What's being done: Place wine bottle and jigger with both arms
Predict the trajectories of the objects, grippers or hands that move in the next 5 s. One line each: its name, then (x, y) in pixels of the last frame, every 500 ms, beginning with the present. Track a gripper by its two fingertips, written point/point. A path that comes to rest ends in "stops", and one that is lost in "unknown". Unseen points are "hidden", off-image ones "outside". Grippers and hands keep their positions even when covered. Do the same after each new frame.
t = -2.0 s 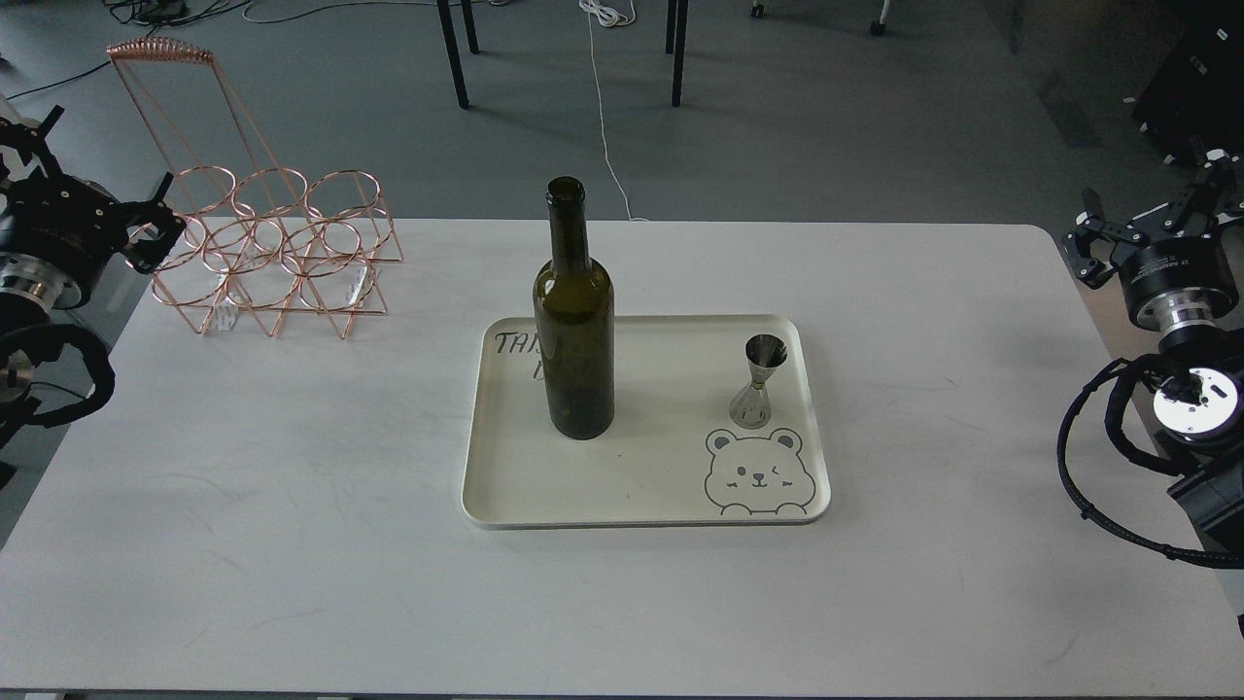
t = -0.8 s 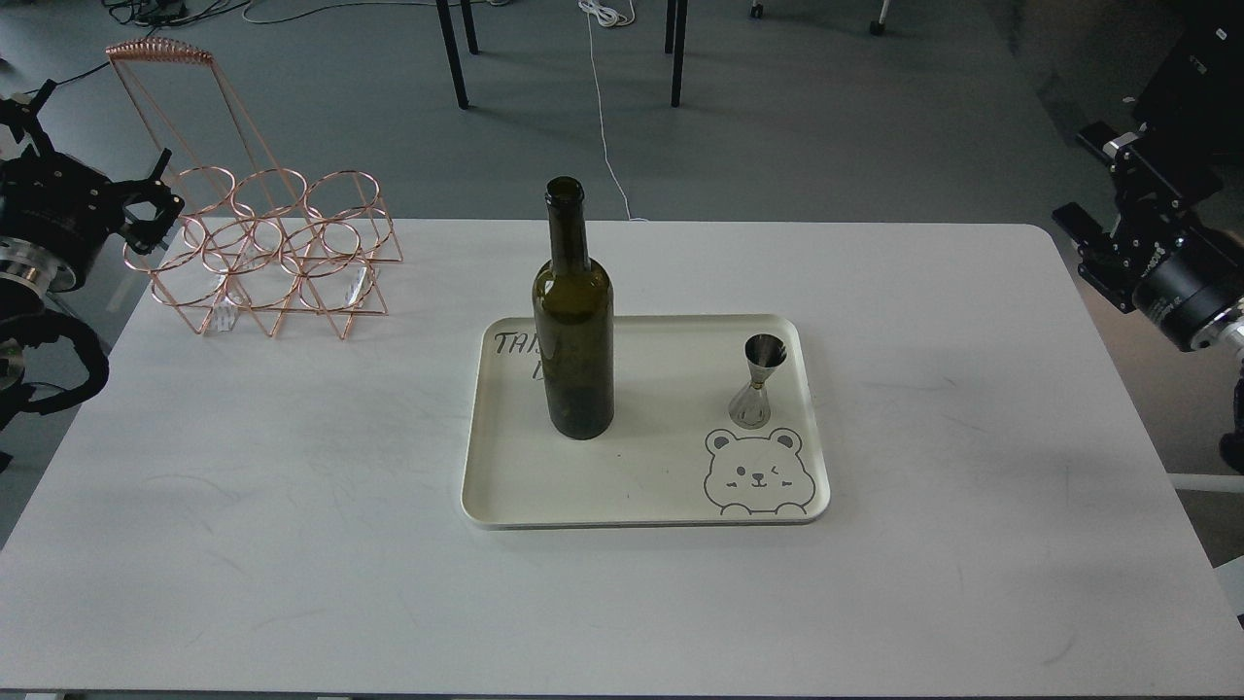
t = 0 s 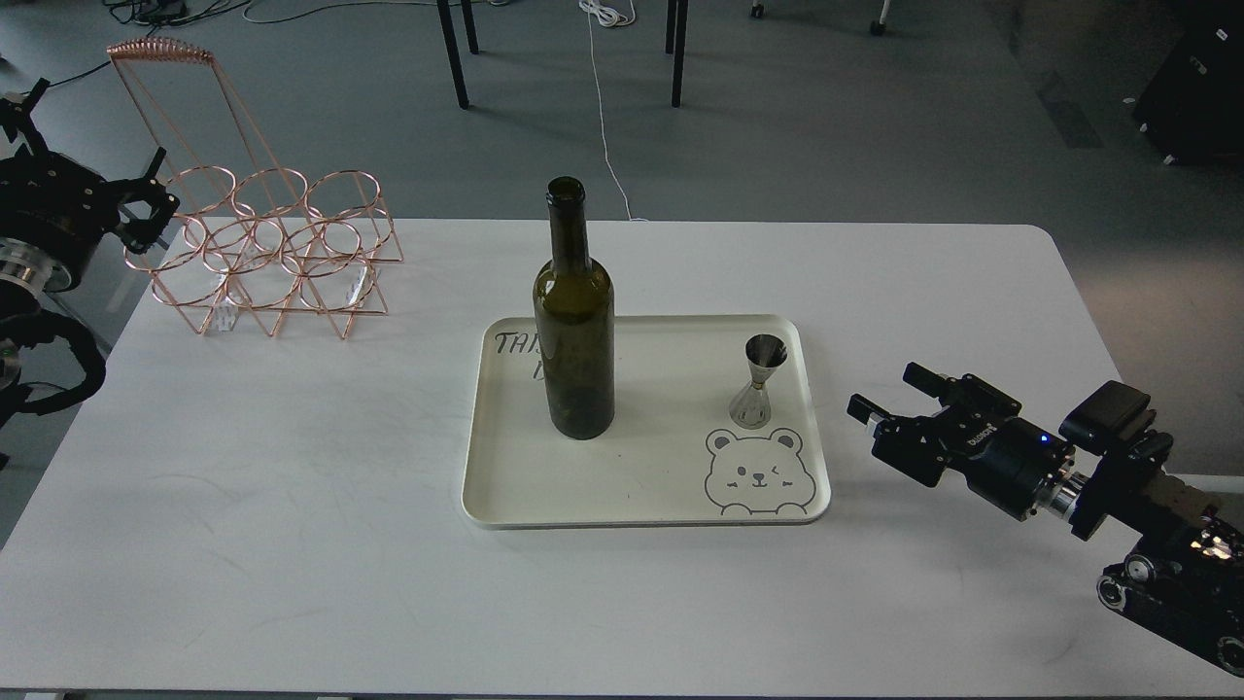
steel jigger: (758, 381) (758, 381) (758, 381) (758, 377) (780, 334) (957, 316) (999, 371) (999, 371) (992, 379) stops
robot's left gripper: (42, 89)/(150, 146) (27, 86)/(137, 143) (11, 82)/(124, 140) (4, 78)/(117, 137) outside/(96, 130) outside/(86, 118) outside/(92, 107) outside/(90, 105) outside/(89, 104) outside/(70, 97) outside/(75, 55)
robot's right gripper: (854, 405)/(904, 377) (763, 405)/(799, 374) (742, 381)/(770, 357) (743, 376)/(748, 372) (767, 331)/(768, 331) (948, 298)/(949, 298) (986, 365)/(991, 365) (979, 365)/(997, 363) (964, 378)/(1002, 375) (1013, 411)/(1058, 407) (1172, 271)/(1221, 293)

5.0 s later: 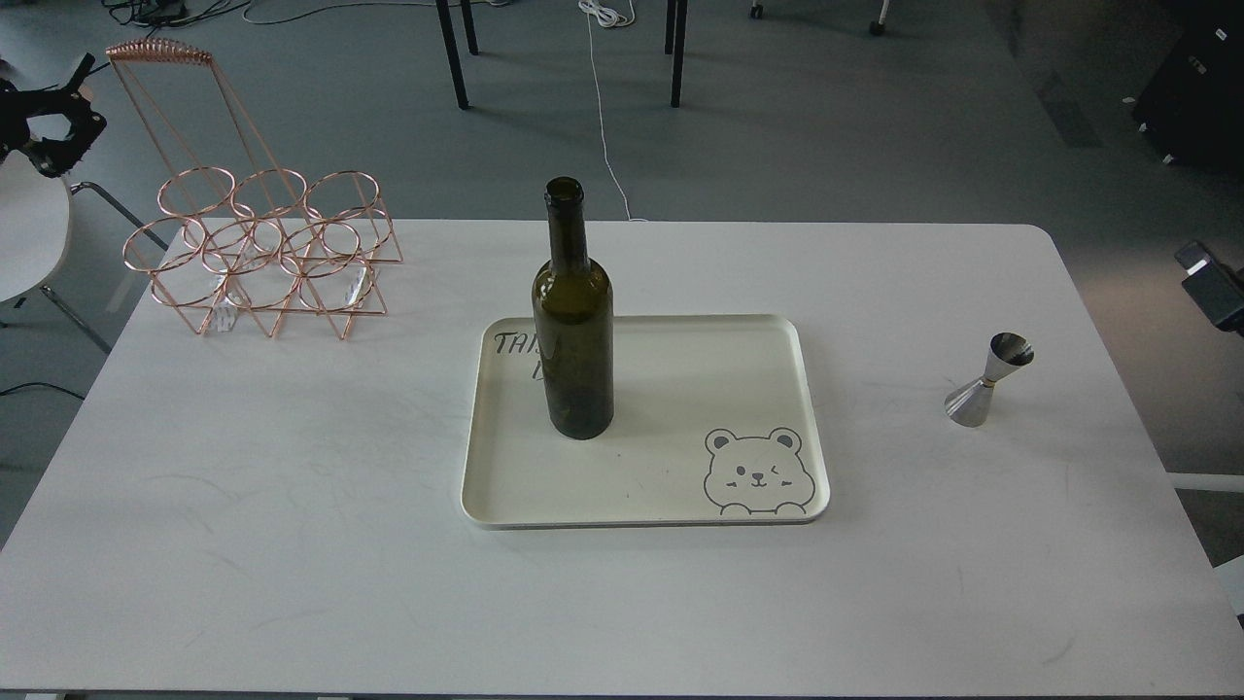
dark green wine bottle: (573, 329) (573, 329) (573, 329) (573, 329) (573, 329) (512, 285) (408, 210) (302, 137) (274, 124) (274, 121) (275, 136)
robot's left gripper: outside/(76, 49) outside/(160, 50) (455, 165)/(398, 155) (583, 282)/(524, 220) (620, 256)/(570, 214) (600, 238)/(585, 226) (506, 80)/(492, 72) outside outside outside outside
robot's right gripper: (1189, 247)/(1237, 272) outside outside/(1240, 90) outside outside outside outside outside stops

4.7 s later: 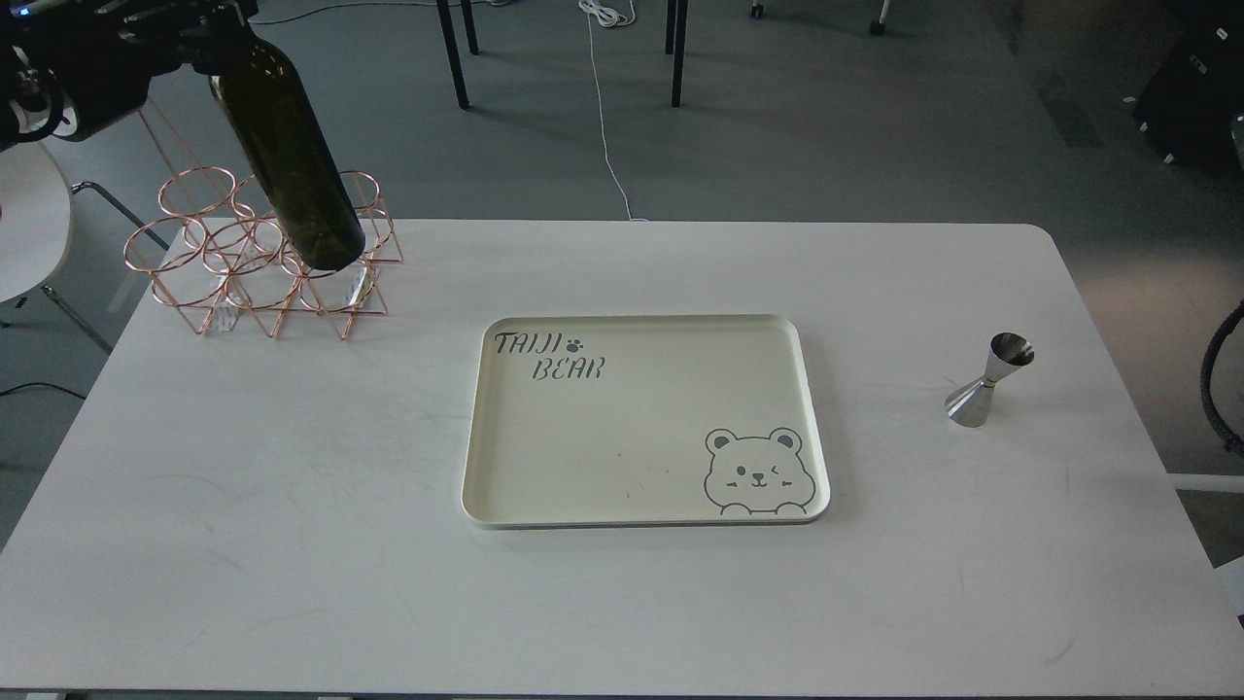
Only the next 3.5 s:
dark green wine bottle: (280, 134) (272, 138) (266, 142) (283, 171) (300, 200) (305, 214) stops
robot's left gripper: outside outside outside (268, 28)/(253, 26) (290, 73)/(259, 66) (305, 76)/(233, 63) outside/(104, 5) outside

